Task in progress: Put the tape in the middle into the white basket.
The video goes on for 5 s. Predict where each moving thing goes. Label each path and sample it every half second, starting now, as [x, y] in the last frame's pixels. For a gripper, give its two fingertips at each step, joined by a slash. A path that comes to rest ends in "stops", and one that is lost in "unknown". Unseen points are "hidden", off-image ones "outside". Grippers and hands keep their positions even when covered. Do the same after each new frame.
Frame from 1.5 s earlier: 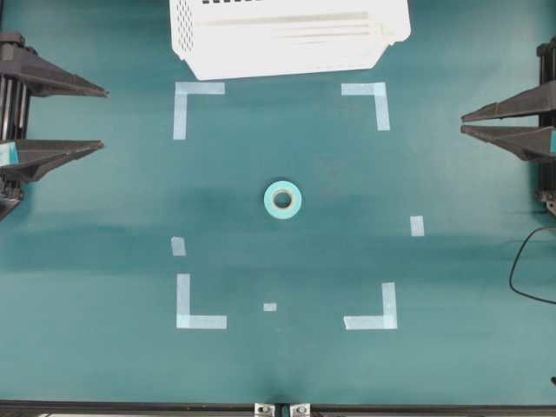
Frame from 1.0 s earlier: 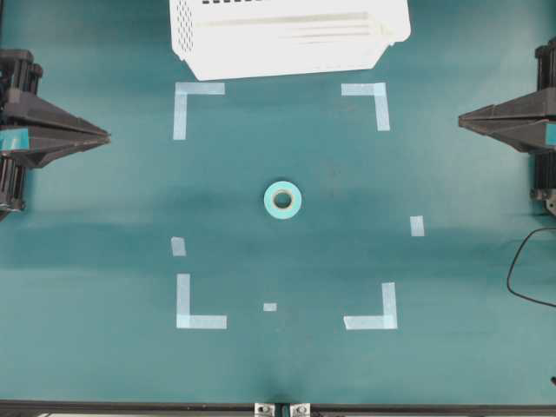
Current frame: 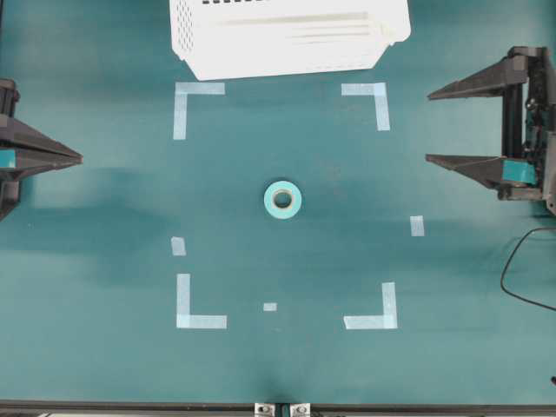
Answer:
robot's right gripper: [437, 164]/[435, 92] [412, 165]/[412, 95] [379, 168]/[379, 101] [345, 173]/[347, 109] [328, 181]/[330, 118] [317, 188]/[318, 128] [310, 195]/[312, 136] [304, 200]/[308, 144] [297, 206]/[301, 152] [291, 212]/[295, 159] [287, 217]/[291, 165]

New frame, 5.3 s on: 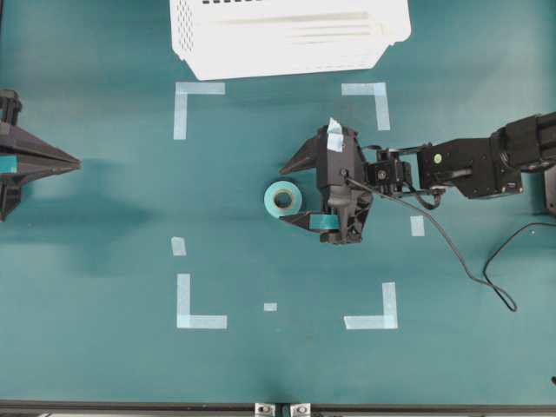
teal tape roll: [282, 200] [282, 200] [282, 200] [282, 200] [282, 198] [283, 192] [283, 185] [284, 178] [284, 161] [284, 134] [290, 82]
robot's right gripper: [282, 222]/[285, 169] [279, 224]/[282, 172] [278, 224]/[282, 173] [275, 224]/[279, 173] [274, 216]/[277, 181] [271, 211]/[273, 174] [269, 204]/[271, 164] [273, 198]/[275, 156] [273, 193]/[276, 151] [272, 152]/[278, 111] [276, 95]/[288, 57]

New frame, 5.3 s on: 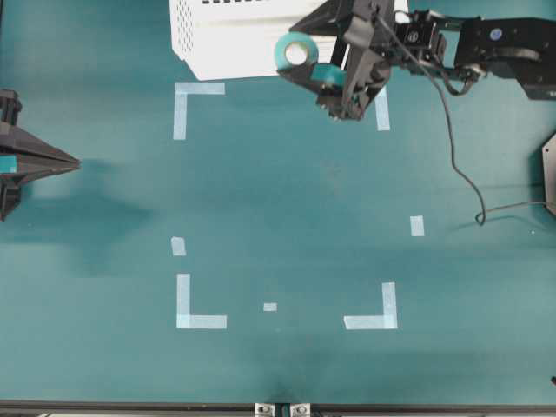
teal tape roll: [296, 53] [310, 10] hidden hidden hidden [316, 42] stops
robot's right gripper: [281, 65]/[295, 29] [294, 20]/outside outside outside [302, 1]/outside [297, 9]/outside [277, 90]/[296, 32] [284, 158]/[292, 95] [304, 154]/[311, 89] [343, 156]/[349, 91] [394, 159]/[398, 93]

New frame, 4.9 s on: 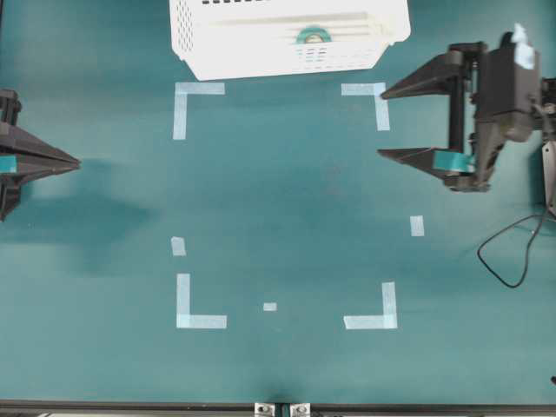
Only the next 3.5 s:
robot's right gripper: [384, 159]/[389, 93] [440, 162]/[442, 96] [476, 170]/[479, 106] [481, 175]/[484, 114] [481, 177]/[484, 117] [482, 183]/[483, 123] stops

